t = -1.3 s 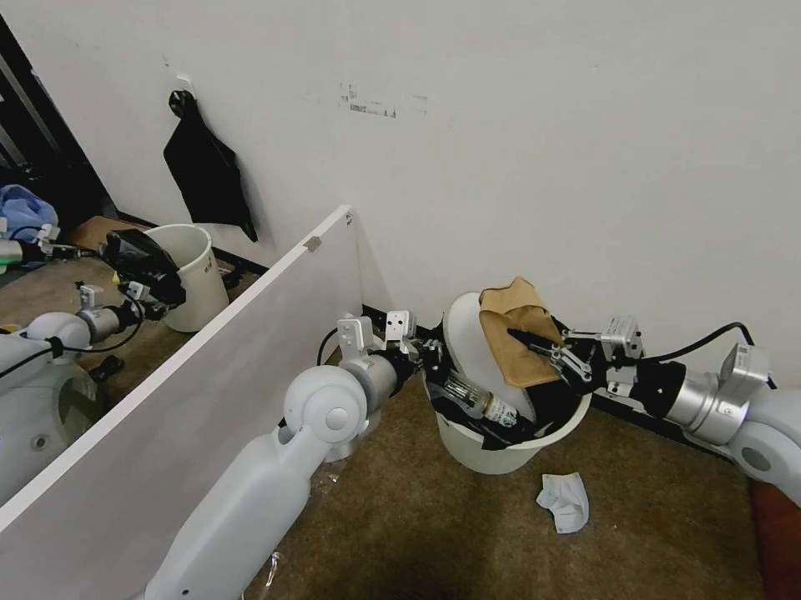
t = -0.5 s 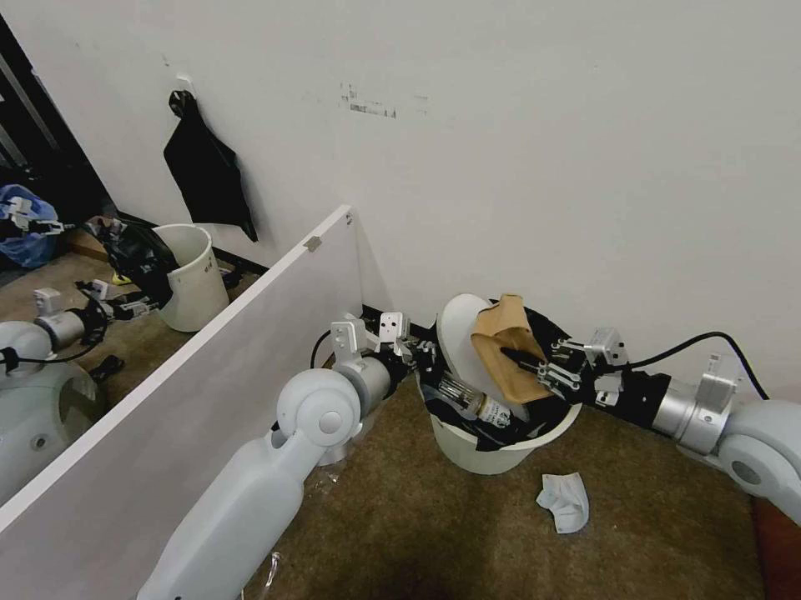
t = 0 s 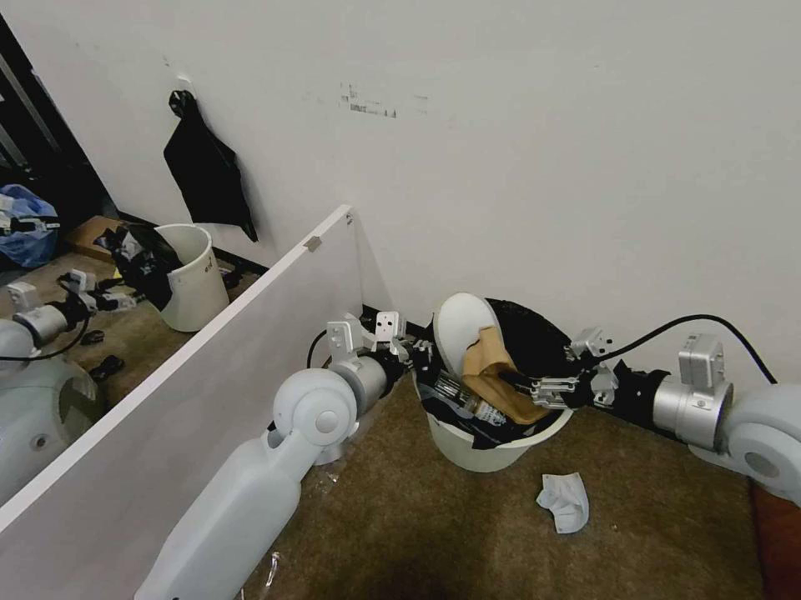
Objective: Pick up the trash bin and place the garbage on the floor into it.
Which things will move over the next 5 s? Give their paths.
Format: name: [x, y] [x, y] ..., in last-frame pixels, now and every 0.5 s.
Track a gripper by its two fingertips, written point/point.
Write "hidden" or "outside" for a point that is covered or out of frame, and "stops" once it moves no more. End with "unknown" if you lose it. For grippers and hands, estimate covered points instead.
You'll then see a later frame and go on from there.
white trash bin with black liner: [496, 385] [487, 380] [478, 375] [467, 369] [447, 356] [420, 337] [403, 325] stops
brown paper bag: [499, 378] [490, 377] [481, 377] [472, 374] [456, 360] [429, 339] [414, 327] stops
robot's left gripper: [433, 340]/[435, 340] [429, 338]/[431, 338] [426, 338]/[428, 338] [403, 332]/[406, 331] [386, 321]/[388, 321] [351, 298]/[353, 298] [339, 293]/[342, 292] stops
robot's right gripper: [535, 346]/[505, 377] [541, 343]/[502, 380] [547, 342]/[503, 374] [535, 310]/[491, 348] [561, 277]/[512, 313] [589, 305]/[538, 327] [580, 355]/[534, 375] [583, 419]/[541, 435] [584, 453]/[543, 465] [592, 474]/[551, 485] [588, 484]/[548, 493]

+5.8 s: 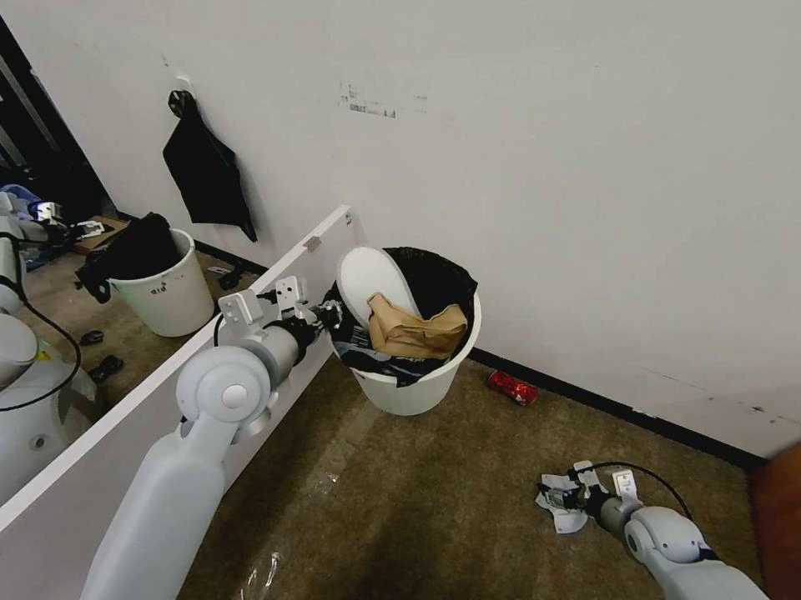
white trash bin with black liner: [404, 330] [405, 330] [405, 331] [408, 337] [419, 353] [434, 375] [464, 384] [502, 386] [505, 387] [499, 386] [483, 378]
brown paper bag: [416, 331] [417, 332] [418, 333] [420, 338] [430, 353] [444, 374] [474, 386] [512, 393] [515, 393] [509, 392] [493, 384]
light blue face mask: [564, 501] [567, 503] [569, 501] [583, 468] [577, 382] [553, 274] [525, 299] [516, 335] [511, 344] [506, 351] [490, 344]
robot's left gripper: [342, 300]/[344, 299] [344, 300]/[346, 299] [345, 300]/[347, 300] [349, 305]/[351, 304] [352, 317]/[354, 316] [372, 337]/[374, 336] [402, 342]/[404, 341] [441, 339]/[443, 339] [445, 340]/[447, 340] [436, 340]/[439, 340] [430, 337]/[432, 337]
robot's right gripper: [571, 479]/[540, 485] [563, 481]/[554, 484] [561, 477]/[561, 477] [577, 451]/[577, 451] [574, 315]/[574, 315] [552, 230]/[552, 230] [511, 263]/[511, 263] [502, 297]/[501, 297] [501, 309]/[501, 310] [515, 300]/[492, 319] [531, 283]/[490, 315]

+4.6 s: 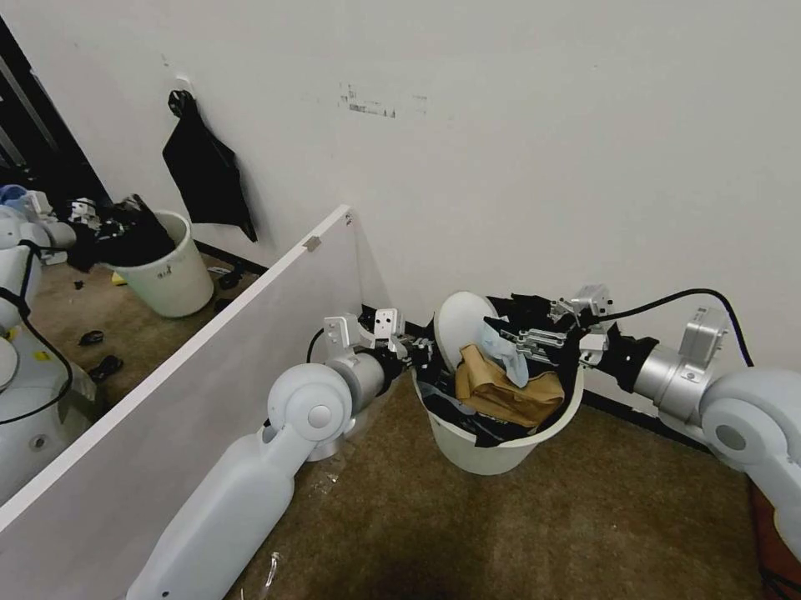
white trash bin with black liner: [497, 385] [479, 376] [462, 368] [433, 351] [411, 340] [394, 335] stops
brown paper bag: [507, 391] [489, 382] [472, 372] [444, 356] [423, 347] [405, 342] stops
light blue face mask: [504, 352] [486, 342] [468, 331] [440, 317] [418, 309] [400, 305] stops
crushed red soda can: hidden hidden [513, 389] [513, 389] [513, 389] [513, 389] [517, 402] [522, 419] [522, 419] [522, 419] [526, 434]
robot's left gripper: [435, 339]/[437, 339] [427, 337]/[429, 336] [402, 328]/[404, 327] [374, 317]/[376, 316] [344, 307]/[346, 307] [329, 304]/[331, 303] stops
robot's right gripper: [518, 297]/[491, 320] [536, 272]/[494, 304] [564, 220]/[515, 250] [600, 252]/[545, 265] [617, 282]/[560, 291] [616, 277]/[559, 289] [613, 276]/[556, 290] [618, 272]/[560, 286] [604, 270]/[548, 288] [573, 273]/[525, 301] [565, 279]/[520, 309]

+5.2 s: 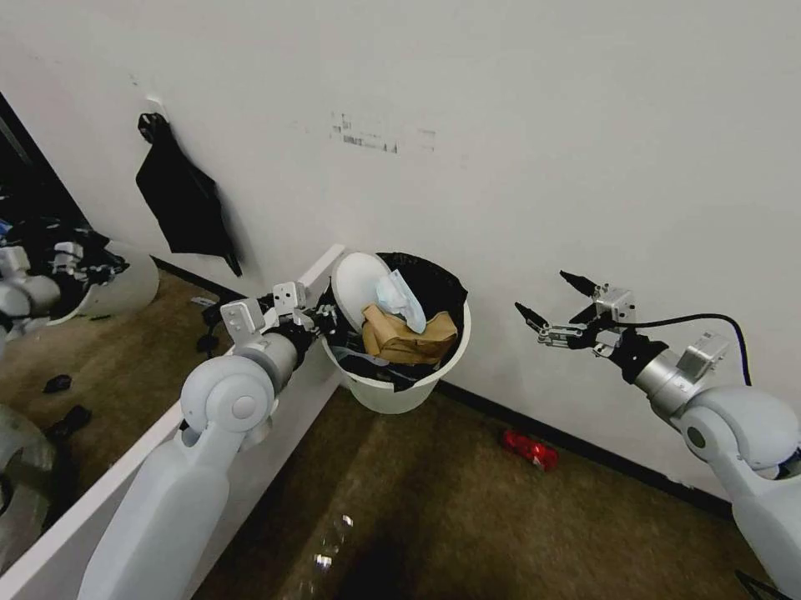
white trash bin with black liner: [394, 331] [387, 357] [383, 364] [382, 367] [382, 369] [382, 372] [382, 374] [382, 376] [385, 377] [388, 380] [390, 396]
brown paper bag: [407, 337] [399, 368] [397, 376] [396, 379] [396, 382] [396, 385] [396, 389] [396, 391] [400, 388] [404, 390] [407, 409]
light blue face mask: [399, 299] [403, 331] [400, 342] [399, 345] [398, 348] [398, 352] [398, 355] [398, 357] [398, 354] [400, 356] [403, 373]
crushed red soda can: [529, 450] [521, 475] [519, 479] [521, 482] [522, 485] stops
robot's left gripper: [335, 302]/[337, 301] [334, 303]/[336, 303] [335, 303]/[337, 303] [337, 303]/[339, 303] [336, 305]/[338, 304] [336, 307]/[338, 307] [335, 311]/[337, 310] [331, 314]/[333, 313] [327, 326]/[330, 326] [327, 340]/[329, 340] [329, 346]/[331, 346]
robot's right gripper: [565, 276]/[520, 306] [549, 280]/[507, 315] [544, 287]/[504, 325] [543, 303]/[505, 341] [542, 304]/[503, 343] [527, 320]/[493, 367] [509, 337]/[486, 398] [509, 353]/[486, 411] [515, 370]/[492, 422] [517, 369]/[493, 419] [519, 375]/[493, 422]

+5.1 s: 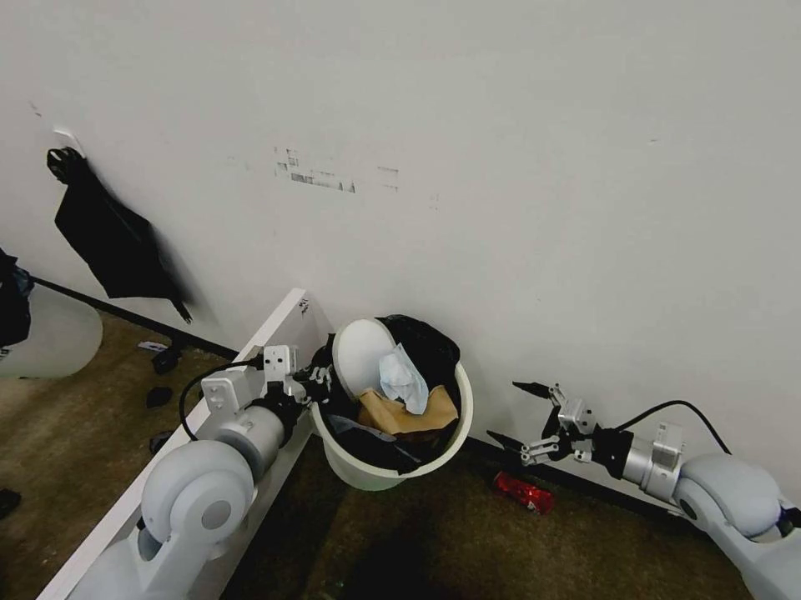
robot's left gripper: [329, 351]/[331, 351] [328, 366]/[330, 365] [328, 369]/[330, 369] [328, 367]/[330, 367] [330, 364]/[332, 363] [330, 364]/[332, 364] [332, 366]/[334, 366] stops
robot's right gripper: [519, 377]/[493, 425] [522, 398]/[500, 448] [520, 421]/[501, 470] [516, 450]/[498, 495] [521, 465]/[502, 508] [540, 471]/[518, 510] [544, 476]/[522, 512] [538, 477]/[516, 512] [537, 476]/[514, 509] [527, 482]/[511, 505] [523, 486]/[518, 494]

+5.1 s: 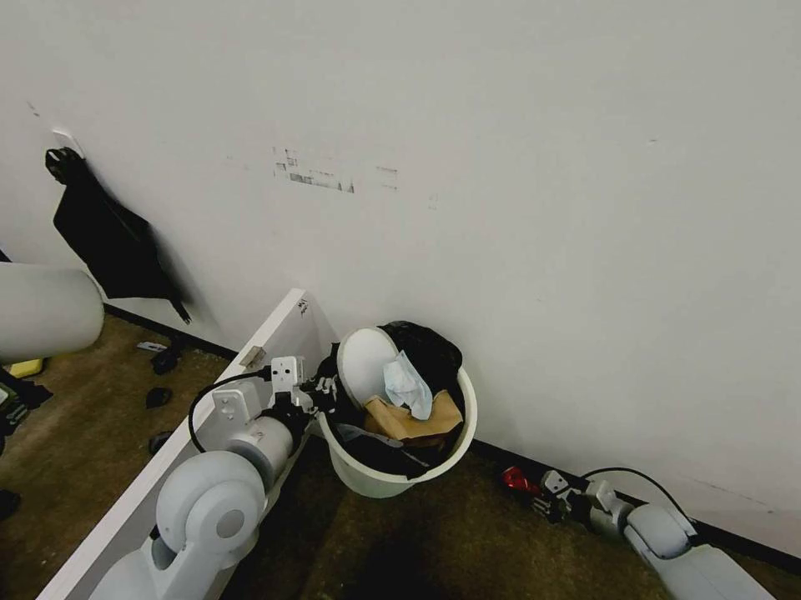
white trash bin with black liner: [397, 409] [399, 409] [400, 411] [398, 412] [396, 409] [393, 407] [393, 407] [400, 411] [411, 418] [429, 420] [439, 421]
brown paper bag: [413, 420] [415, 421] [416, 421] [415, 421] [412, 418] [410, 414] [409, 414] [415, 418] [426, 426] [444, 428] [454, 430]
light blue face mask: [407, 385] [409, 386] [410, 386] [408, 386] [407, 383] [405, 381] [403, 379] [409, 384] [422, 392] [440, 395] [451, 397]
crushed red soda can: [528, 486] [531, 474] [536, 462] [534, 449] [522, 434] [509, 419] [497, 386] [487, 364] [486, 355] stops
robot's left gripper: [334, 369]/[337, 369] [337, 369]/[339, 369] [335, 374]/[337, 374] [337, 372]/[339, 371] [338, 369]/[341, 369] [334, 368]/[336, 368] [332, 367]/[334, 366] [338, 371]/[340, 370] [348, 377]/[350, 376] [366, 382]/[368, 382] [385, 375]/[387, 375]
robot's right gripper: [524, 485]/[519, 492] [524, 464]/[519, 473] [532, 462]/[527, 472] [532, 447]/[527, 459] [513, 448]/[510, 462] [494, 415]/[491, 430] [486, 374]/[482, 391] [473, 356]/[469, 375] [474, 346]/[469, 364] [470, 346]/[467, 365] [473, 352]/[470, 371]

